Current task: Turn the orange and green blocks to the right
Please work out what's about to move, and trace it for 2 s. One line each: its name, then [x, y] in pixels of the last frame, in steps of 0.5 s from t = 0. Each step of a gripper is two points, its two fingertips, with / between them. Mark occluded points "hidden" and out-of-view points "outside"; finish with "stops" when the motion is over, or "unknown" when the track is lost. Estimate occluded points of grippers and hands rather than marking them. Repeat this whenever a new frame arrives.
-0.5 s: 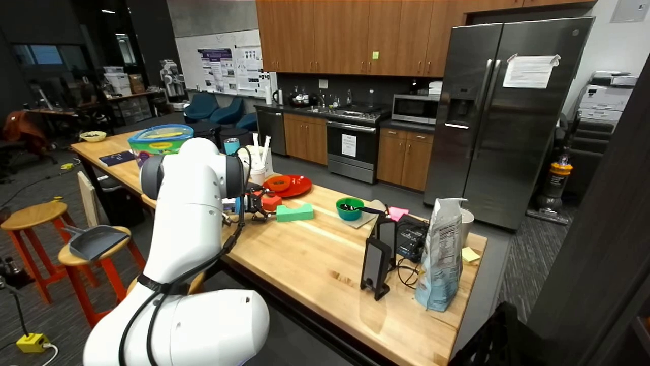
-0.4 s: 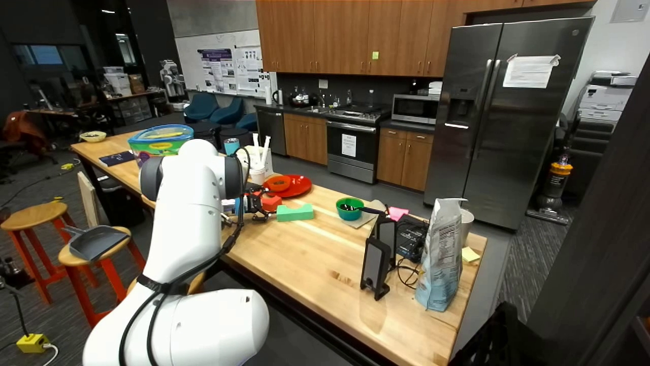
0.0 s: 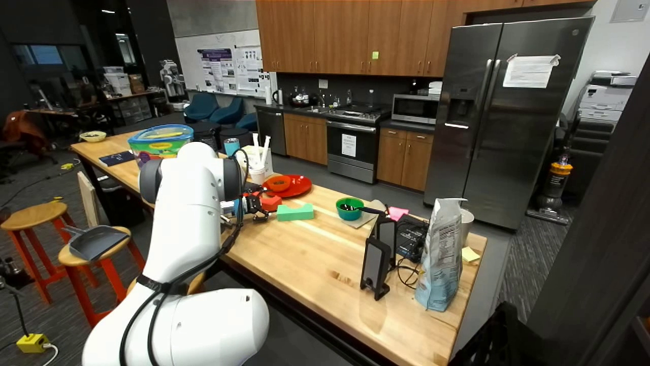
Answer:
gripper: [273, 190]/[277, 209] [273, 189]/[277, 208] [269, 180]/[272, 200] [267, 170]/[270, 192] [262, 159]/[268, 182]

